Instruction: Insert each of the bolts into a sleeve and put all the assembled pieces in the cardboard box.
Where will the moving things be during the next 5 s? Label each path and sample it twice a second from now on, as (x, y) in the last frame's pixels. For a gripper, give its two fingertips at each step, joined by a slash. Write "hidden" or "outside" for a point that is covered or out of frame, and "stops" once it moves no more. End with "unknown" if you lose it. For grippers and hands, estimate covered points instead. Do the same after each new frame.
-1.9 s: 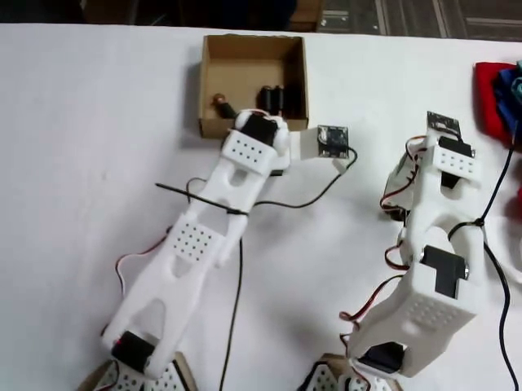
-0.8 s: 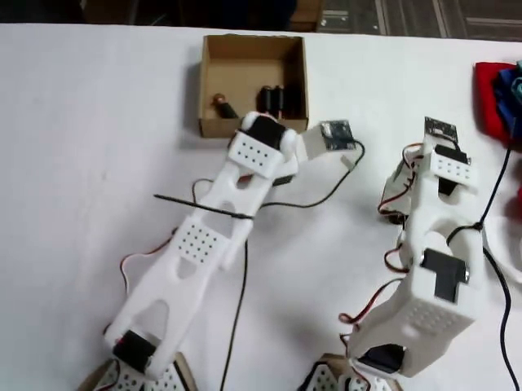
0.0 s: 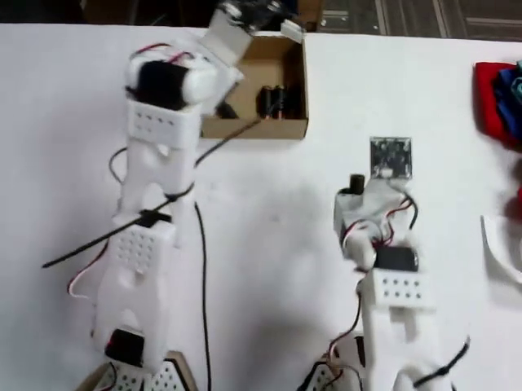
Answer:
copper bolt: hidden (193, 57) (174, 91) (205, 101) (282, 88) (295, 97) (297, 108) (296, 111) (296, 108) (306, 115) (304, 124)
black sleeve: (356, 187) (330, 187) (291, 195) (284, 177) (284, 179) (283, 181) (283, 182) (283, 182) (283, 182) (283, 182) hidden
left gripper: (188, 88)/(199, 94) (186, 73)/(199, 76) (167, 98)/(181, 99) (197, 101)/(213, 105) (272, 87)/(287, 93) (287, 97)/(300, 104) (289, 109)/(302, 115) (288, 111)/(301, 117) (288, 109)/(302, 115) (297, 116)/(310, 123) (296, 124)/(309, 131)
right gripper: (348, 191)/(363, 191) (322, 192)/(337, 191) (283, 200)/(299, 197) (274, 178)/(292, 175) stops

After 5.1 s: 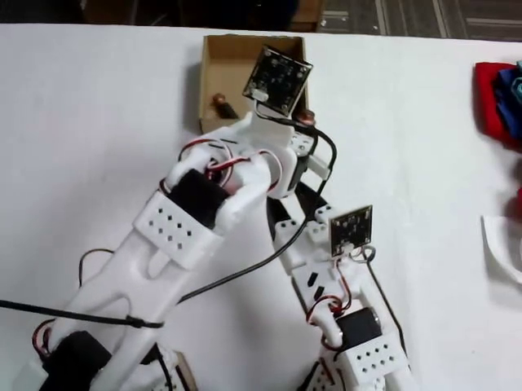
copper bolt: (304, 124) (299, 151) (299, 152) (306, 169) (286, 108) (253, 65) (245, 74) (248, 86) (249, 91) (249, 91) (254, 100)
black sleeve: hidden hidden (298, 164) (304, 179) (285, 116) (252, 70) (245, 76) (248, 86) (249, 90) (250, 93) (253, 96)
left gripper: (296, 124)/(309, 131) (290, 148)/(303, 156) (269, 129)/(300, 147) (173, 124)/(208, 135) (117, 147)/(151, 149) (104, 168)/(135, 166) (105, 174)/(136, 172) stops
right gripper: (272, 181)/(291, 177) (284, 170)/(303, 168) (287, 169)/(307, 169) (293, 181)/(312, 181) (275, 122)/(292, 121) (245, 79)/(259, 76) (238, 84)/(252, 82) (242, 91)/(255, 90) (242, 95)/(256, 94) (244, 94)/(261, 92) (272, 87)/(288, 86)

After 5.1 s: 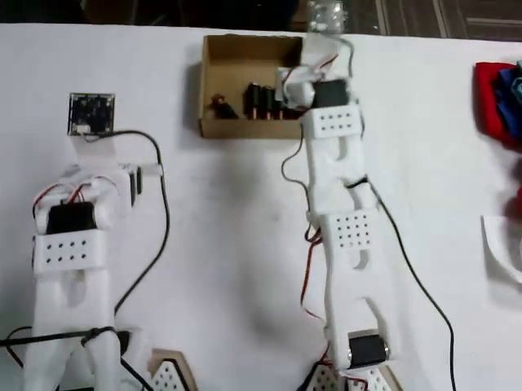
left gripper: (102, 175)/(132, 173) (98, 216)/(124, 213) (85, 238)/(117, 237) (111, 254)/(137, 258) (121, 264)/(143, 267) (126, 268)/(148, 271) stops
right gripper: (283, 85)/(299, 84) (320, 77)/(340, 77) (344, 211)/(364, 213) (327, 258)/(343, 257) (331, 268)/(346, 268) (334, 271)/(349, 271) stops

